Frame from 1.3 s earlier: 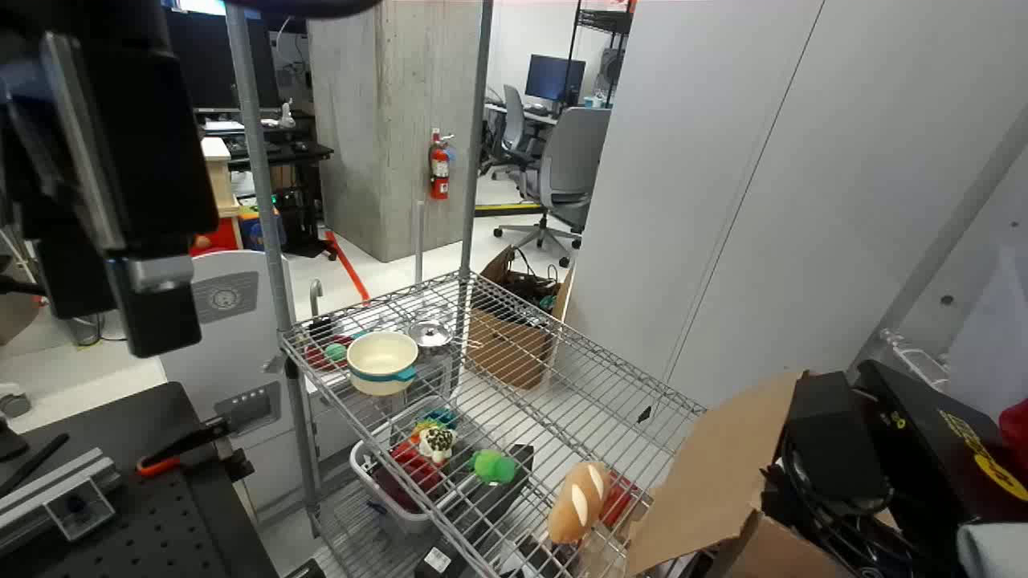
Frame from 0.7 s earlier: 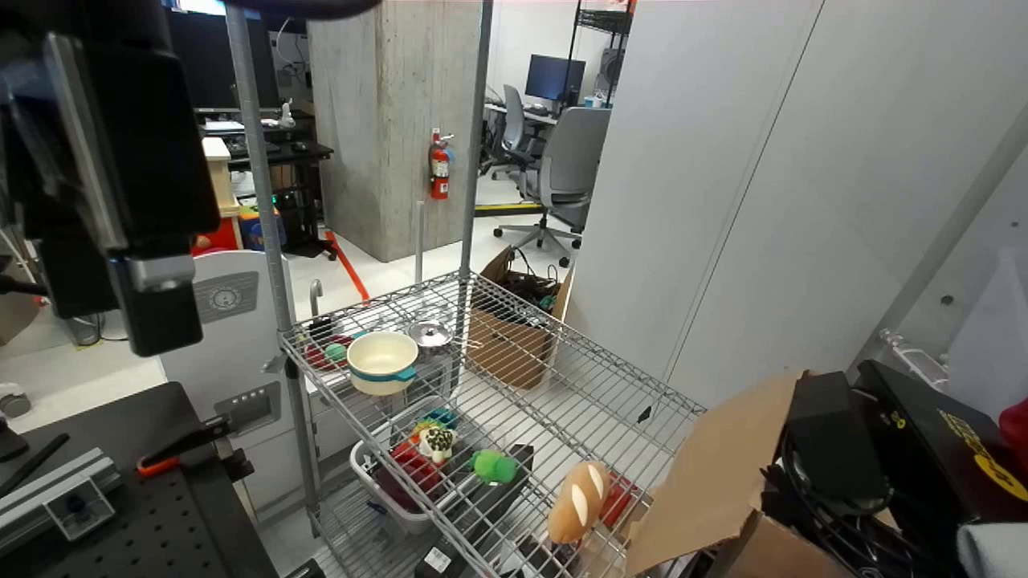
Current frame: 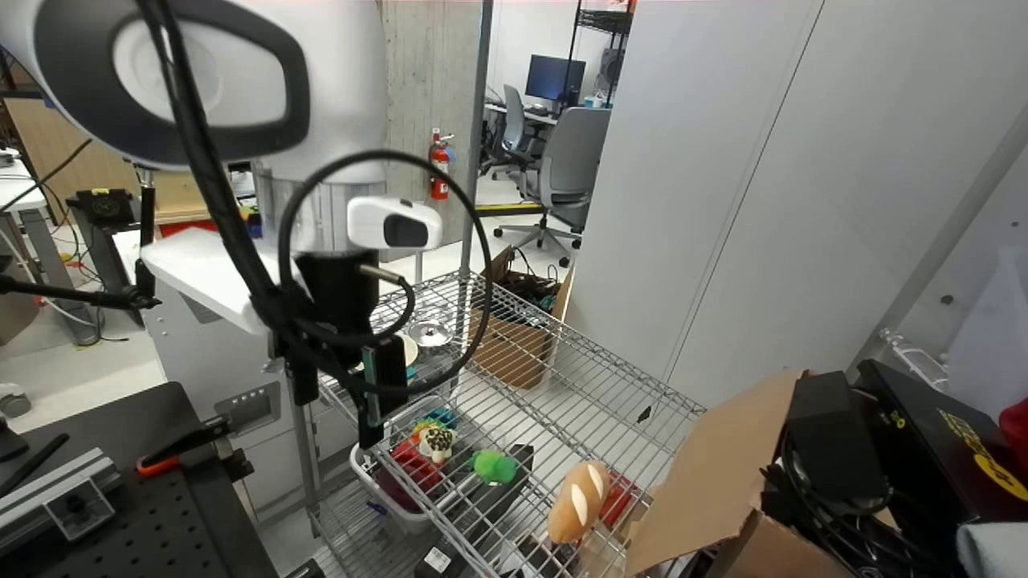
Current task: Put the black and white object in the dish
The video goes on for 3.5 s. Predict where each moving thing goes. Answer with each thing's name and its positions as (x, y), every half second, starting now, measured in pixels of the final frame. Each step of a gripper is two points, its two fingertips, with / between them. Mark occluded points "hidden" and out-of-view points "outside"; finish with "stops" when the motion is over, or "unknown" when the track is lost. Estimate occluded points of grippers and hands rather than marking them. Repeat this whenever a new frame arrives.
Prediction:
black and white spotted plush toy: (435, 442) (435, 442) (435, 442) (435, 442) (434, 442) (429, 428) (418, 368) (389, 338)
gripper: (371, 442)/(310, 404) (403, 441)/(358, 409) (463, 441)/(424, 412) (462, 446)/(425, 419) (452, 443)/(429, 425) (439, 438)/(436, 435) (426, 363)/(425, 362) (394, 325)/(393, 324)

